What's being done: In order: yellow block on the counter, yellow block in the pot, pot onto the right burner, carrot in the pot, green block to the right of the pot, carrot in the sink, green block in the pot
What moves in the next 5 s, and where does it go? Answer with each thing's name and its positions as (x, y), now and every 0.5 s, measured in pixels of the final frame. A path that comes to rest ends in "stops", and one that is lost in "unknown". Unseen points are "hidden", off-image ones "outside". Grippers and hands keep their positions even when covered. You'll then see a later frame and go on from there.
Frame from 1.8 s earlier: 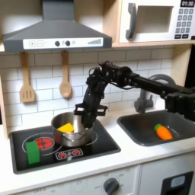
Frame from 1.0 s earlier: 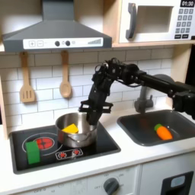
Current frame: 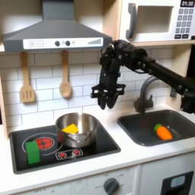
gripper: (105, 104) (123, 101) (142, 103) (153, 104) (158, 110) (164, 116) (169, 119) (169, 123) (172, 127) (172, 131) (170, 134)

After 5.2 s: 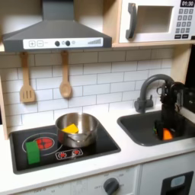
orange toy carrot: (163, 133) (162, 133) (163, 132) (164, 126) (163, 117) (153, 113) (143, 109) (127, 106) (111, 108) (98, 113) (88, 115)
gripper: (169, 134) (164, 134) (163, 134) (164, 125) (163, 116) (155, 109) (143, 107) (127, 104) (111, 106) (98, 111) (88, 113)

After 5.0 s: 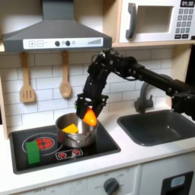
orange toy carrot: (88, 115) (81, 116) (82, 127) stops
gripper: (88, 113) (81, 113) (80, 116) (78, 118) (74, 120) (69, 122) (66, 123) (63, 124) (63, 120) (63, 120) (53, 120)

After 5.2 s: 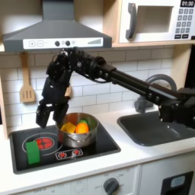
gripper: (50, 120) (45, 121) (41, 122) (36, 128) (35, 131) (34, 138) (35, 139) (36, 138) (31, 142) (31, 144) (31, 147)

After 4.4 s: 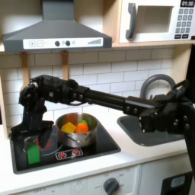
green block: (33, 153) (33, 153) (33, 153) (33, 153) (34, 153) (35, 153) (36, 153) (39, 151) (44, 142) (48, 127) (66, 118)
gripper: (31, 143) (31, 147) (32, 147) (35, 155) (39, 156) (36, 150) (36, 148) (38, 147) (41, 136) (45, 122) (63, 113)

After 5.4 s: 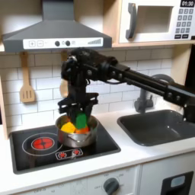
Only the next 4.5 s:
green block: (81, 120) (100, 122) (111, 125) (121, 128) (126, 130) (123, 134) (118, 137) (115, 138) (114, 138) (113, 139)
gripper: (78, 115) (97, 117) (111, 120) (122, 124) (127, 126) (121, 132) (118, 132) (112, 131) (92, 119) (83, 114)

